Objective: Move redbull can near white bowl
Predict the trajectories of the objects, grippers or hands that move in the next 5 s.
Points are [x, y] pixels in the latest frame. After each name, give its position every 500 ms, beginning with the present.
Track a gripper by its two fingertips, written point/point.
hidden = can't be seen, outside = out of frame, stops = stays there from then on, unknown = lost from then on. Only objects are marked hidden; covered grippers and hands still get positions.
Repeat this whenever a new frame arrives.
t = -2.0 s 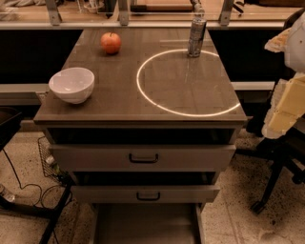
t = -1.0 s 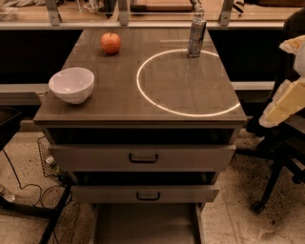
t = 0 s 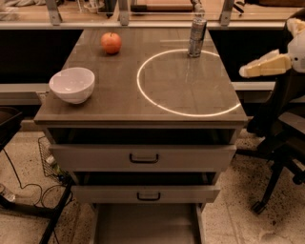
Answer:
robot gripper: [242, 72]/[289, 22] [235, 64]/[283, 22] [228, 57]/[277, 21] [219, 50]/[268, 21] [210, 49]/[259, 23] [204, 48]/[251, 24] [197, 49]/[242, 24] [190, 48]/[231, 25] [186, 47]/[223, 26] [183, 45]/[217, 27] [181, 40]/[209, 26]

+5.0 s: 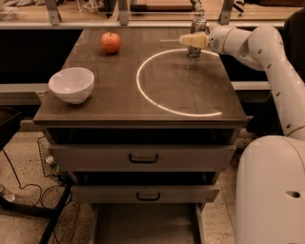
redbull can: [196, 38] [196, 38] [193, 38] [192, 38] [193, 33] [196, 27] [200, 24] [196, 33] [182, 52] [164, 66] [149, 72]
robot gripper: [181, 40]/[209, 26] [183, 33]/[198, 27] [185, 32]/[194, 28] [184, 32]/[193, 28] [185, 28]/[195, 24] [188, 22]/[199, 18] [192, 19]/[204, 13] [186, 28]/[201, 21] [171, 48]/[185, 38] [152, 63]/[167, 51] [137, 69]/[151, 57]

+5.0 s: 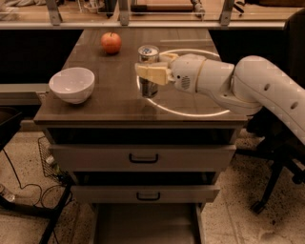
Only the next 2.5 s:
redbull can: [149, 72] [136, 76] [125, 79] [121, 79] [118, 80] [119, 83]
robot gripper: [137, 69]/[151, 57] [124, 74]/[138, 61] [112, 77]/[126, 64] [108, 78]/[121, 64] [105, 78]/[118, 64] [101, 82]/[119, 61]

